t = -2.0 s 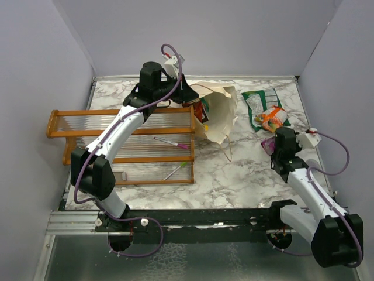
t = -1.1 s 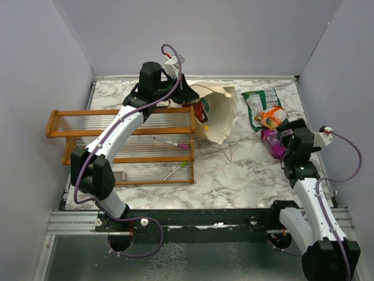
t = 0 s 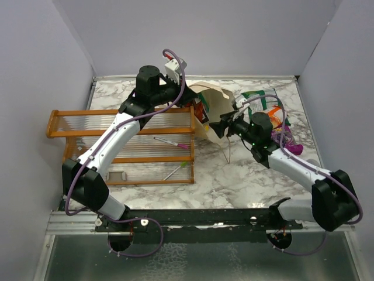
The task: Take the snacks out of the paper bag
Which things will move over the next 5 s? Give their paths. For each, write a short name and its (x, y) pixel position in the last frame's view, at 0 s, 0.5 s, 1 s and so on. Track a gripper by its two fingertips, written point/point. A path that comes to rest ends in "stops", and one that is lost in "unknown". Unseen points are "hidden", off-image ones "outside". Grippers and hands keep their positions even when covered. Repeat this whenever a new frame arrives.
paper bag: (207, 111) (207, 111) (206, 110) (202, 108) (202, 107) (202, 106) stops
brown Kettle chips bag: (196, 108) (196, 108) (196, 108) (195, 104) (200, 103) (215, 104) (246, 111) (280, 132) (282, 115) (291, 102) (279, 116)
teal snack bag: (200, 103) (200, 103) (199, 101) (196, 98) hidden (196, 95) hidden hidden hidden hidden hidden
robot's left gripper: (197, 94)/(197, 94) (197, 94)/(197, 94) (195, 93)/(196, 93) (192, 90)/(192, 90) (191, 91)/(191, 91) (187, 89)/(187, 89) (186, 90)/(186, 90) (186, 90)/(186, 90) (186, 90)/(186, 90) (185, 90)/(185, 90) (183, 88)/(183, 88)
robot's right gripper: (210, 123)/(220, 116) (201, 122)/(212, 114) (202, 113)/(203, 112) (208, 110)/(209, 109) (215, 107)/(215, 107) (224, 108)/(225, 108) (249, 97)/(249, 96) (283, 108)/(284, 108) (279, 102)/(280, 103) (294, 85)/(295, 85) (293, 133)/(294, 133)

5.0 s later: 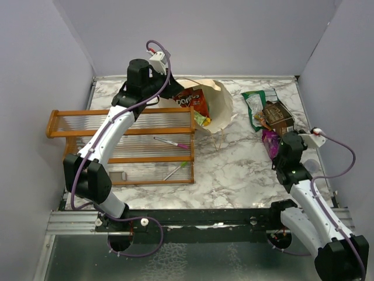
paper bag: (201, 104) (201, 104) (201, 104) (200, 104) (200, 104) (200, 104) (200, 104) (201, 105) (204, 107) (208, 111) (208, 111)
brown Kettle chips bag: (278, 118) (276, 117) (274, 119) (270, 122) (263, 125) (264, 128) (259, 132) (261, 131) (262, 129) (267, 125) (267, 125)
robot's left gripper: (183, 87)/(183, 87) (182, 87)/(182, 87) (181, 85)/(181, 85) (182, 85)/(182, 85) (180, 83)/(180, 83) (180, 84)/(180, 84) (180, 84)/(180, 84) (182, 84)/(182, 84) (191, 89)/(191, 89) (200, 97)/(200, 97) (199, 96)/(199, 96)
robot's right gripper: (293, 131)/(294, 132) (289, 131)/(290, 132) (271, 126)/(279, 133) (245, 135)/(260, 145) (252, 115)/(270, 121) (240, 117)/(254, 120) (240, 129)/(254, 134) (247, 122)/(261, 129) (231, 120)/(245, 119) (208, 124)/(219, 113) (202, 120)/(209, 109)

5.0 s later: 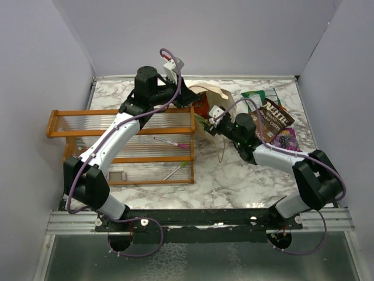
red Doritos bag: (197, 108) (197, 108) (197, 109) (197, 110) (199, 111) (200, 112) (199, 115) (198, 117) (199, 117) (213, 112) (261, 115)
light green snack packet: (202, 122) (202, 122) (202, 121) (202, 122) (204, 123) (206, 124) hidden hidden hidden (198, 115) (202, 115)
robot's left gripper: (199, 96)/(199, 96) (199, 96)/(199, 96) (195, 94)/(195, 94) (195, 94)/(195, 94) (195, 94)/(195, 94) (193, 93)/(194, 93) (192, 92)/(192, 92) (192, 91)/(192, 91) stops
robot's right gripper: (202, 121)/(210, 110) (194, 102)/(203, 91) (195, 89)/(198, 86) (199, 95)/(199, 94) (207, 106)/(208, 105) (212, 110)/(213, 109) (207, 128)/(215, 109) (202, 113)/(205, 98) (203, 113)/(203, 112) (213, 104)/(213, 103) (264, 102)/(265, 102)

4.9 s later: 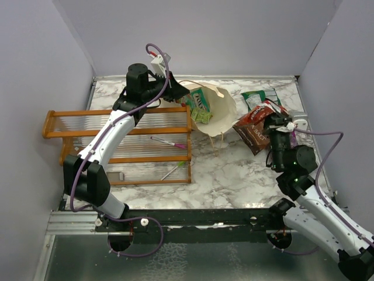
paper bag: (205, 107) (205, 107) (205, 107) (204, 107) (204, 107) (204, 107) (205, 107) (210, 110) (214, 111) stops
red Doritos bag: (260, 114) (268, 120) (273, 111) (272, 110) (273, 115) (275, 117) (273, 119) stops
robot's left gripper: (189, 90)/(189, 90) (189, 90)/(189, 90) (189, 90)/(189, 90) (189, 90)/(189, 90) (187, 89)/(187, 89) (189, 89)/(189, 89) (190, 89)/(191, 89) (203, 98)/(203, 98) (208, 99)/(208, 99) (209, 98)/(209, 98) (218, 109)/(218, 109)
robot's right gripper: (268, 104)/(270, 104) (283, 114)/(285, 114) (289, 86)/(290, 87) (276, 129)/(278, 130) (267, 128)/(281, 136) (263, 121)/(281, 130) (247, 121)/(265, 123) (233, 123)/(248, 119) (212, 130)/(221, 122) (200, 128)/(208, 121) (202, 130)/(212, 125)

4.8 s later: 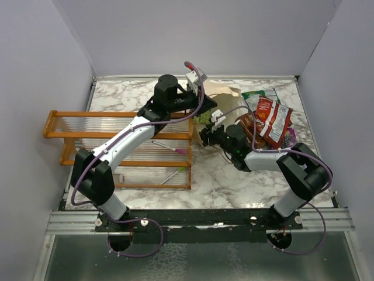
light green snack packet: (203, 117) (203, 119) (202, 119) hidden hidden hidden hidden (209, 115) (221, 121) (243, 122) hidden
robot's left gripper: (217, 104)/(217, 104) (216, 108)/(216, 108) (215, 107)/(215, 107) (213, 108)/(213, 108) (210, 107)/(210, 107) (206, 102)/(206, 102) (206, 101)/(206, 101) (206, 103)/(206, 103) (204, 104)/(204, 104) (202, 104)/(202, 104) (201, 103)/(201, 103)
robot's right gripper: (197, 131)/(206, 125) (203, 128)/(215, 121) (210, 122)/(216, 108) (206, 124)/(207, 107) (199, 118)/(200, 102) (199, 110)/(200, 108) (204, 118)/(204, 117) (209, 119)/(209, 118) (221, 129)/(222, 129) (243, 130)/(244, 129) (260, 127)/(261, 127)

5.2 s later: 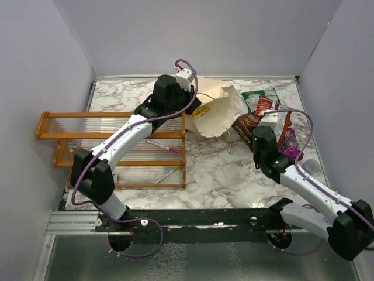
paper bag: (212, 107) (212, 107) (212, 107) (212, 107) (212, 108) (204, 110) (205, 109) (202, 105) (199, 102) stops
robot's left gripper: (200, 102)/(200, 102) (200, 101)/(200, 101) (201, 102)/(201, 102) (207, 106)/(207, 106) (210, 108)/(210, 108) (204, 87)/(204, 87) (206, 95)/(206, 95) (201, 94)/(201, 94) (200, 92)/(201, 92) (200, 94)/(200, 94) (204, 93)/(204, 94)
robot's right gripper: (261, 129)/(262, 129) (266, 133)/(268, 134) (260, 126)/(276, 129) (219, 131)/(233, 121) (208, 125)/(216, 112) (195, 134)/(197, 121) (181, 129)/(185, 114) (195, 121)/(195, 105) (190, 114)/(186, 99) (195, 109)/(195, 107) (211, 108)/(211, 107)

